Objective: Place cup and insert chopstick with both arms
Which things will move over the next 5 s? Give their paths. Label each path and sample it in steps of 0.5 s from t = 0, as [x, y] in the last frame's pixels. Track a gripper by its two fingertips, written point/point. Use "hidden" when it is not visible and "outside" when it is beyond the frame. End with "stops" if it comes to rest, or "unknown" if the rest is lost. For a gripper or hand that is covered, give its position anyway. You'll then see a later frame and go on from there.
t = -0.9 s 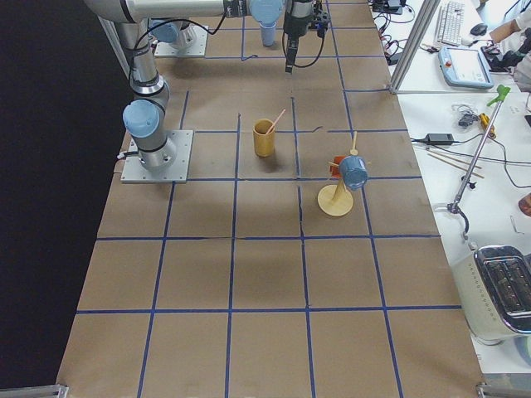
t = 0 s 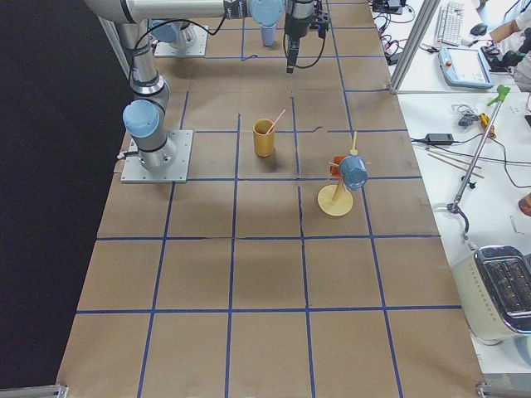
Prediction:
light blue cup: [268, 34] [268, 34] [268, 34] hidden hidden hidden hidden [285, 48] [287, 70] [288, 74] [288, 78]
pink chopstick: [271, 128] [271, 128] [271, 128] [271, 128] [271, 128] [271, 128] [271, 128] [273, 122] [280, 101] [288, 91] [295, 82]
left gripper: outside outside outside outside outside [271, 27]/[274, 27] [280, 31]/[282, 31] [286, 40]/[289, 40] [286, 61]/[290, 61] outside outside
right gripper: [290, 73]/[290, 70] [291, 85]/[291, 81] [292, 96]/[292, 92] [289, 107]/[290, 103] [284, 117]/[284, 113] [282, 121]/[282, 117] [285, 115]/[285, 112] [289, 105]/[289, 102] [299, 84]/[299, 81] [308, 75]/[308, 72] [317, 66]/[317, 63]

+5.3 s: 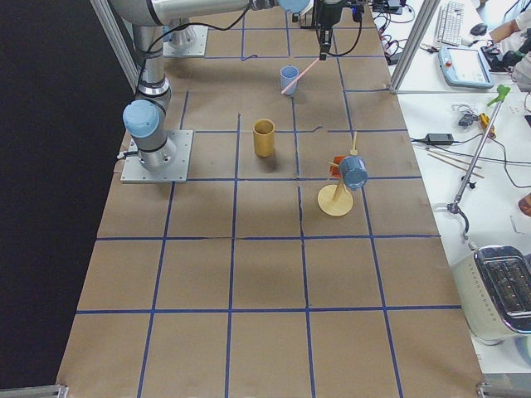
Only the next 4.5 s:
pink chopstick: [300, 75] [315, 62] [314, 59] [312, 56] [306, 59] [302, 63] [301, 65] stops
right gripper: [323, 60]/[323, 57] [337, 46]/[338, 43] [334, 44]/[335, 41] [331, 42]/[332, 40] [325, 47]/[326, 45] [322, 51]/[322, 48] [321, 51]/[322, 48] [320, 51]/[321, 47] [307, 60]/[308, 56] [293, 69]/[293, 66]

